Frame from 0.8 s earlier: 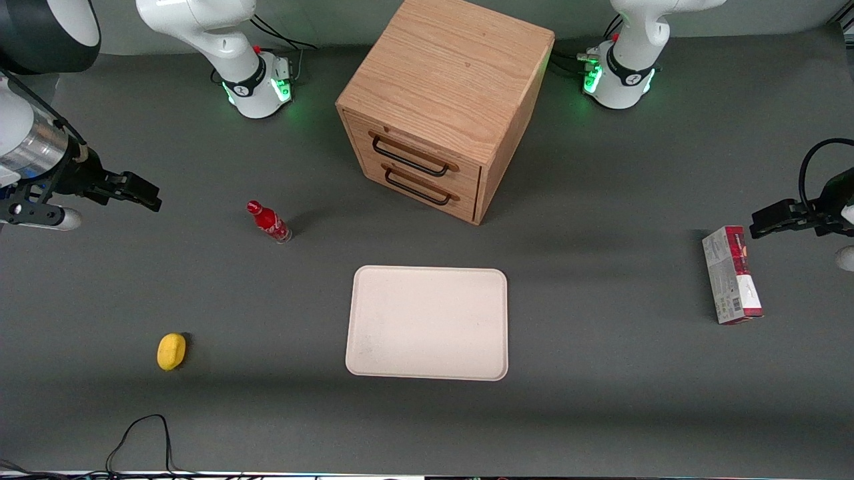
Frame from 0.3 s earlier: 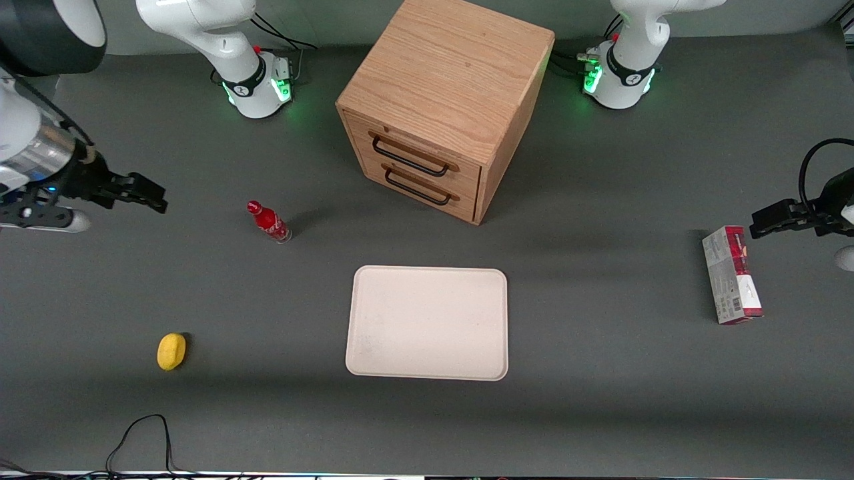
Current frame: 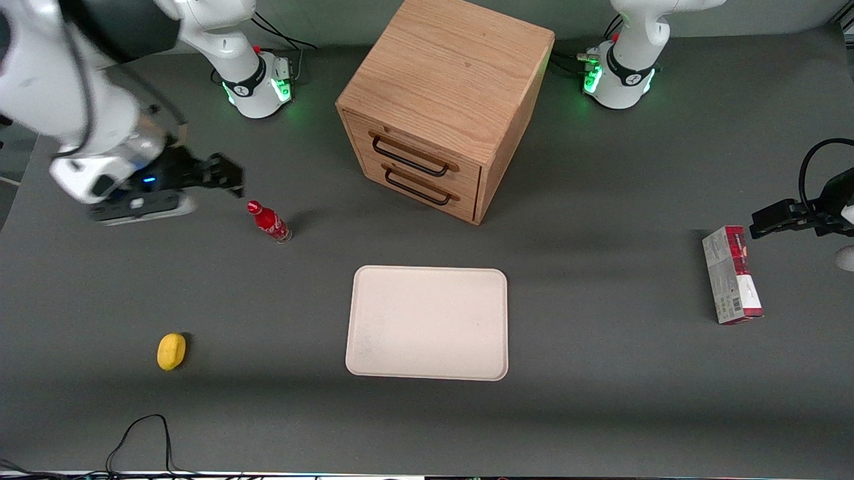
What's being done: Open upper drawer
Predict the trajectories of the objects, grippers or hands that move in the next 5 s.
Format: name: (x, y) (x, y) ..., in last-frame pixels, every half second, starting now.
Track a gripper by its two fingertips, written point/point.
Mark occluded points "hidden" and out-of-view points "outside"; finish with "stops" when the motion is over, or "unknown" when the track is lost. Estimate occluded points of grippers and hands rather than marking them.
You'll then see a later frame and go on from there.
upper wooden drawer: (440, 107) (440, 107) (440, 107) (440, 107) (436, 114) (427, 132) (398, 182) (384, 207) stops
gripper: (185, 199)/(236, 192) (322, 168)/(362, 140) (366, 168)/(393, 131) (375, 182)/(396, 146) (380, 189)/(400, 154) (364, 212)/(384, 176) (304, 277)/(329, 241) (300, 300)/(327, 264) (242, 277)/(285, 254) (116, 241)/(166, 243) (103, 169)/(151, 174)

